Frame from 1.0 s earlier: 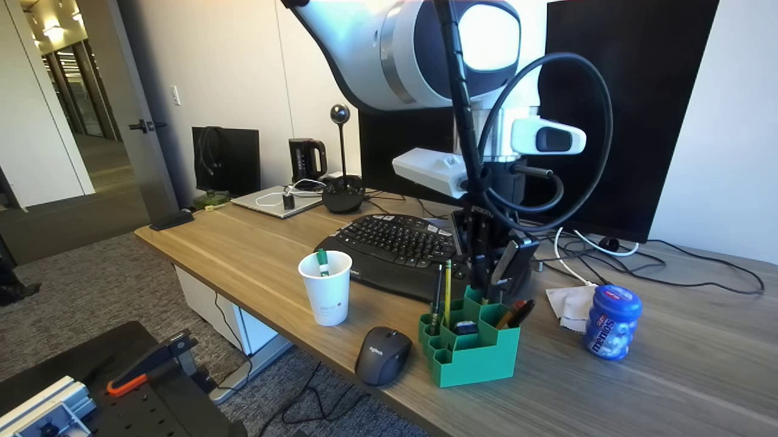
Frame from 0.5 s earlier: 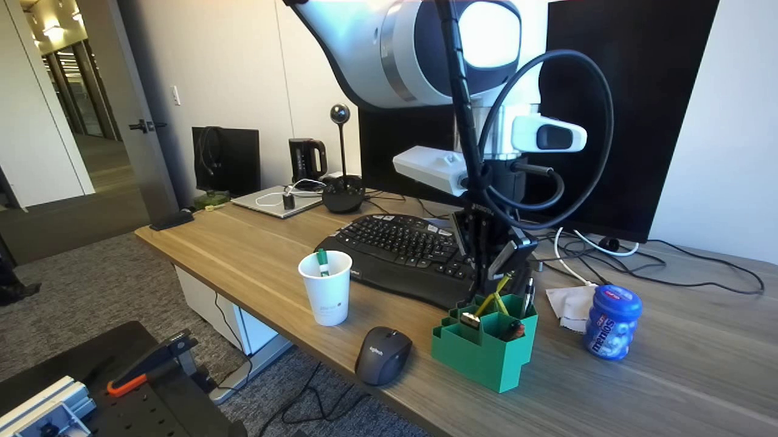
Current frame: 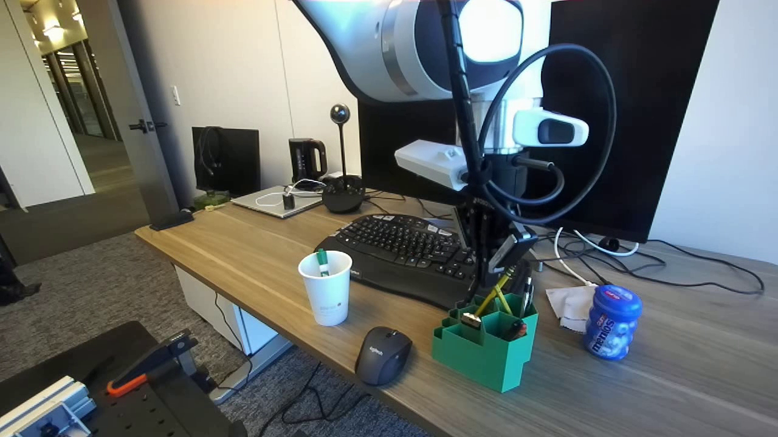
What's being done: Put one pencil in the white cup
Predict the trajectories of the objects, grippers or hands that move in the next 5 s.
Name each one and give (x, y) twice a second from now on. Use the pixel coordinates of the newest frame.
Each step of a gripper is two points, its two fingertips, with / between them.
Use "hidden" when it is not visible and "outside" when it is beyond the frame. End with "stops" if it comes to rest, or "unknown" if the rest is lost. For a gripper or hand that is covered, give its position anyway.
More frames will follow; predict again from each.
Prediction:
yellow pencil: (507, 312) (516, 281) (518, 257) (504, 234) (482, 208) (437, 202) (389, 207) (352, 199) (317, 193) (305, 206) (314, 216)
green desk organizer: (487, 344) (498, 339) (504, 337) stops
gripper: (488, 286)/(484, 283) (493, 253)/(489, 250) (498, 224)/(493, 221) (493, 206)/(488, 204) (475, 173)/(469, 171) (419, 171)/(414, 169) (373, 173)/(368, 171) (340, 164)/(335, 162) (300, 155)/(295, 154) (287, 172)/(282, 170) (302, 182)/(296, 180)

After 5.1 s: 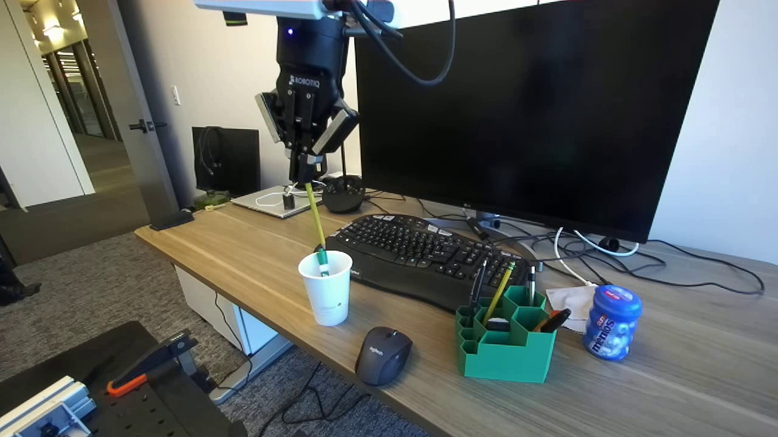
yellow pencil: (316, 217) (318, 226) (331, 234) (331, 244) (324, 256) (316, 285) stops
gripper: (304, 183)/(298, 181) (306, 192)/(300, 190) (318, 203)/(312, 202) (318, 214)/(312, 212) (319, 220)/(305, 216) (335, 219)/(290, 207) (356, 211)/(301, 199) (401, 199)/(343, 187) (437, 213)/(373, 197) (472, 230)/(404, 210) (474, 231)/(406, 210)

